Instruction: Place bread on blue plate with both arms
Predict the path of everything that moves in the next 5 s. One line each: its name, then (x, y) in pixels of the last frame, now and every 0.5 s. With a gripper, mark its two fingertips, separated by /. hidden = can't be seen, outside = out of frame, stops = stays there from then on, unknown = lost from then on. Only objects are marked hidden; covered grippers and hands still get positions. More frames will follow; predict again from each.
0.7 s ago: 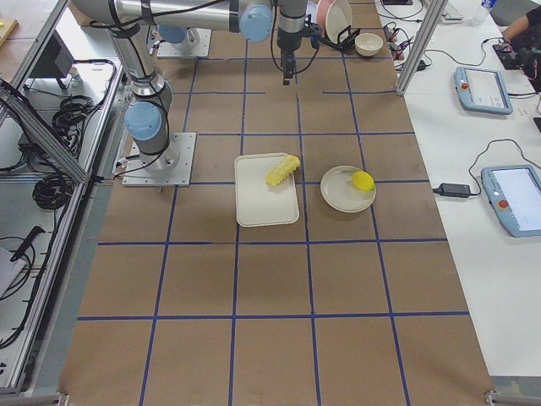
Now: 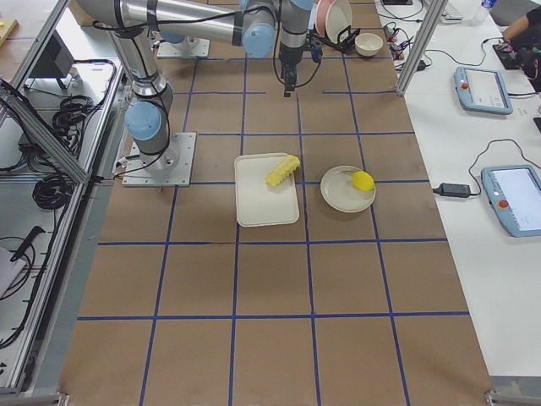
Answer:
yellow bread: (282, 170) (282, 170) (282, 170) (282, 170) (282, 170) (282, 169) (282, 167) (282, 160) (283, 148) (284, 136) (284, 134)
blue plate: (303, 14) (303, 14) (303, 14) (303, 14) (303, 14) (303, 14) (302, 13) (297, 13) (288, 15) (280, 16) (283, 40)
left gripper: (287, 96)/(289, 91) (296, 131)/(291, 124) (300, 156)/(291, 149) (295, 163)/(286, 156) (290, 170)/(281, 163) (286, 171)/(280, 165) (285, 169)/(280, 164) (285, 161)/(281, 156) (286, 149)/(283, 144) (287, 137)/(284, 132) (287, 135)/(284, 130)
right gripper: outside outside outside outside (305, 4)/(311, 3) (305, 4)/(310, 2) (305, 3)/(308, 1) (299, 3)/(302, 1) (291, 4)/(293, 1) (283, 5)/(284, 2) (287, 29)/(287, 25)

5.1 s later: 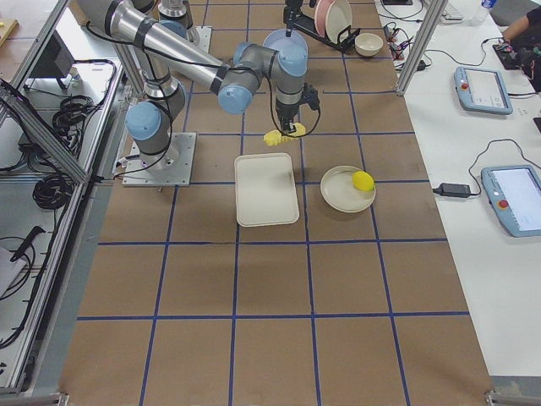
yellow bread: (284, 134) (284, 114) (284, 94) (285, 78) (288, 79) (292, 86) (295, 92) stops
blue plate: (285, 47) (290, 65) (296, 82) (297, 88) stops
left gripper: (287, 135)/(284, 130) (287, 115)/(284, 110) (286, 94)/(283, 90) (287, 79)/(284, 75) (290, 76)/(287, 71) (295, 78)/(290, 72) (299, 80)/(293, 73) (300, 85)/(294, 77) (301, 89)/(295, 81) stops
right gripper: (288, 36)/(289, 32) (293, 52)/(294, 48) (297, 67)/(298, 63) (298, 60)/(299, 56) outside outside outside outside outside outside outside

